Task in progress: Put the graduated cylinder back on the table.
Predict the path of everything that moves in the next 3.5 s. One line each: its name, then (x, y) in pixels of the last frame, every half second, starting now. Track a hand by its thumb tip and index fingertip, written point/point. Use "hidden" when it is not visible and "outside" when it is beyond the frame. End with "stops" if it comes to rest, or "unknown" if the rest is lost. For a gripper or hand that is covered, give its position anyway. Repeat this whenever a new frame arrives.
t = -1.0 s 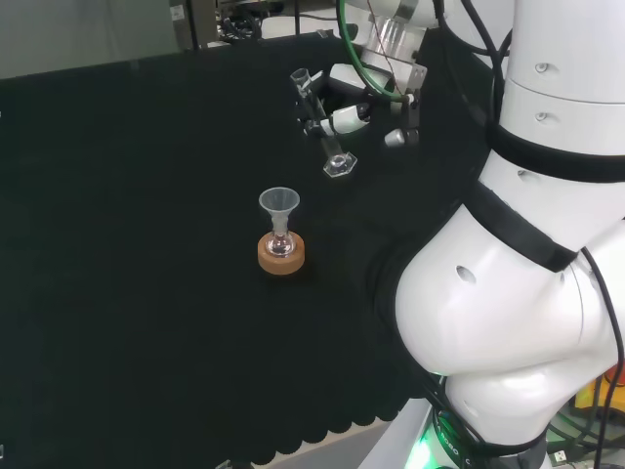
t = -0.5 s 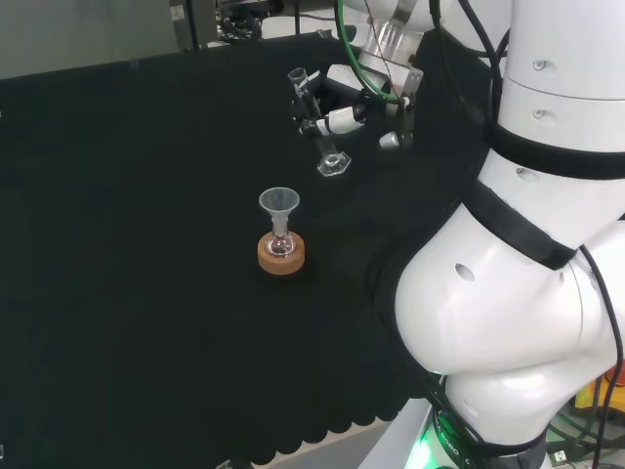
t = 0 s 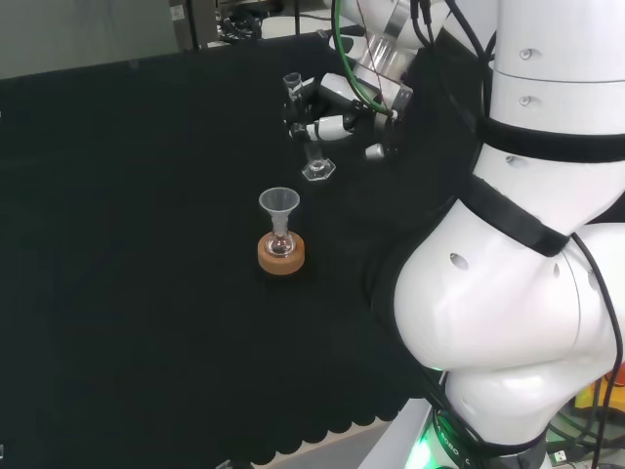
clear glass graduated cylinder: (306, 127) (304, 132) (307, 134) (308, 137) stops
robot hand: (295, 132)/(288, 116) (293, 136)/(288, 120) (296, 138)/(291, 123) (298, 142)/(290, 125) (298, 147)/(288, 127) (299, 150)/(285, 126) (299, 147)/(286, 113) (307, 129)/(299, 90)

